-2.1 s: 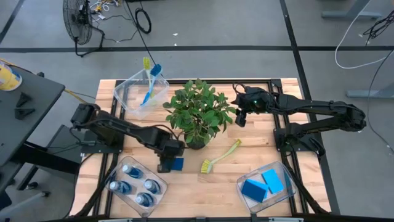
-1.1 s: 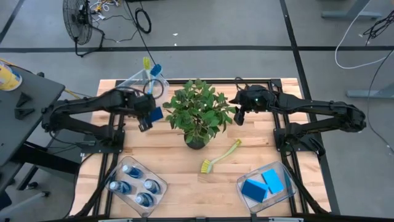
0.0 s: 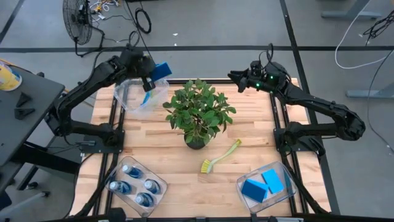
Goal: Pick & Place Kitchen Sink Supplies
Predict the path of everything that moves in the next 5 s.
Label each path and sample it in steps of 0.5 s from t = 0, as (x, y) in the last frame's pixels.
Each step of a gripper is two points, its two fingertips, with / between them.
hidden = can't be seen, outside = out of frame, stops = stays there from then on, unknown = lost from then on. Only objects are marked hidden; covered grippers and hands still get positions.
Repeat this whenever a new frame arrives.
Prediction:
blue sponge: (160, 72) (174, 62) (184, 53) (191, 56) (198, 60) (203, 64) (203, 64) (204, 63) (214, 71) (232, 88) (237, 104)
robot's left gripper: (154, 70)/(154, 70) (168, 60)/(168, 60) (178, 50)/(178, 50) (187, 54)/(187, 54) (192, 56)/(192, 56) (198, 60)/(198, 60) (198, 60)/(198, 60) (197, 58)/(197, 61) (182, 52)/(185, 60) (175, 57)/(177, 65) (175, 58)/(178, 65)
robot's right gripper: (228, 75)/(230, 72) (229, 70)/(232, 67) (226, 64)/(228, 62) (213, 61)/(215, 57) (208, 63)/(210, 59) (208, 65)/(209, 61) (208, 64)/(209, 62) (208, 63)/(209, 63) (219, 62)/(219, 62) (236, 86)/(236, 85) (244, 103)/(244, 103)

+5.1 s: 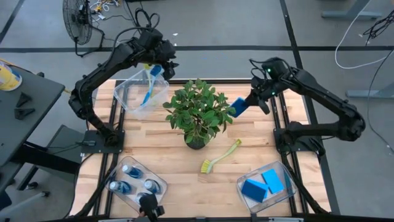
blue sponge: (238, 107) (248, 138) (260, 157) (269, 172) (276, 183) (273, 184) stops
robot's right gripper: (242, 106)/(242, 105) (251, 133)/(251, 133) (263, 155)/(263, 155) (271, 167)/(271, 167) (277, 179)/(277, 179) (276, 182)/(274, 179) (274, 182)/(270, 175) (264, 174)/(261, 167) (250, 151)/(248, 143) (245, 148)/(243, 140) (237, 151)/(234, 144)

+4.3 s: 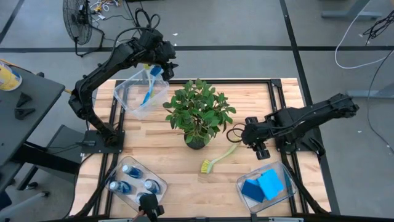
yellow dish brush: (219, 158) (219, 158) (219, 158) (219, 158) (218, 156) (215, 154) (214, 153) (214, 151) (219, 137) (220, 134) (215, 138)
potted green plant: (199, 113) (199, 113) (199, 113) (199, 113) (199, 113) (199, 113) (199, 109) (199, 103) (197, 101) (192, 96) (192, 96)
robot's right gripper: (249, 147)/(246, 140) (239, 149)/(236, 142) (237, 152)/(234, 145) (236, 150)/(233, 144) (234, 150)/(230, 144) (232, 151)/(230, 146) (228, 147)/(227, 144) (231, 148)/(229, 146) (242, 140)/(241, 138) (242, 137)/(242, 134) (237, 136)/(237, 134)

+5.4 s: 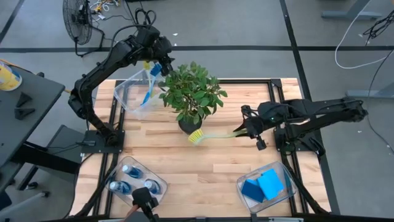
yellow dish brush: (213, 136) (211, 131) (209, 122) (208, 97) (213, 79) (210, 73) (213, 69) (207, 72) (203, 75) (201, 77) (190, 67)
robot's left gripper: (171, 53)/(174, 60) (171, 53)/(174, 60) (165, 48)/(169, 56) (151, 39)/(156, 47) (155, 45)/(155, 55) (174, 58)/(173, 69) (198, 74)/(195, 86) (214, 80)/(212, 91) (216, 82)/(214, 92) (215, 87)/(214, 90) (214, 84)/(213, 86)
robot's right gripper: (236, 136)/(235, 134) (231, 149)/(229, 146) (230, 138)/(229, 135) (226, 117)/(225, 113) (225, 101)/(225, 97) (215, 96)/(216, 93) (215, 94)/(216, 91) (212, 96)/(213, 93) (210, 97)/(211, 94) (209, 99)/(211, 94) (212, 96)/(215, 87)

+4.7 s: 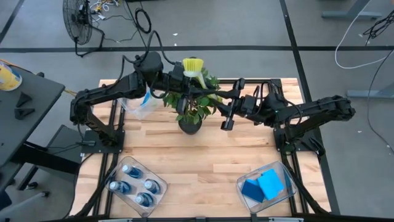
yellow dish brush: (200, 78) (183, 59) (165, 43) (148, 37) (148, 45) (142, 51) (134, 56) (126, 60) (137, 68) (148, 87) (151, 93)
robot's left gripper: (214, 87)/(214, 89) (211, 78)/(210, 80) (180, 47)/(181, 49) (157, 43)/(158, 45) (152, 54)/(153, 55) (149, 63)/(151, 64) (143, 71)/(144, 72) (131, 69)/(133, 70) (141, 74)/(142, 75) (145, 77)/(147, 77) (146, 75)/(147, 75)
robot's right gripper: (209, 99)/(211, 92) (211, 97)/(215, 85) (213, 92)/(219, 78) (211, 87)/(218, 74) (210, 86)/(216, 74) (208, 88)/(214, 76) stops

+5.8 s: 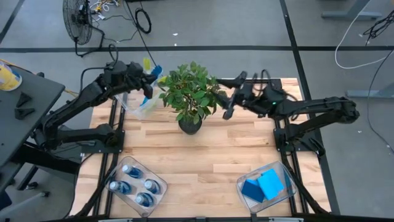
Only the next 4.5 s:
robot's left gripper: (158, 76)/(158, 77) (157, 79)/(158, 79) (161, 91)/(161, 91) (154, 102)/(154, 102) (155, 108)/(155, 108) (159, 117)/(159, 118) (160, 126)/(160, 126) (156, 125)/(156, 125) stops
robot's right gripper: (209, 92)/(214, 80) (226, 101)/(227, 94) (229, 109)/(229, 109) (222, 120)/(222, 120) (225, 121)/(225, 121) (225, 117)/(225, 117) stops

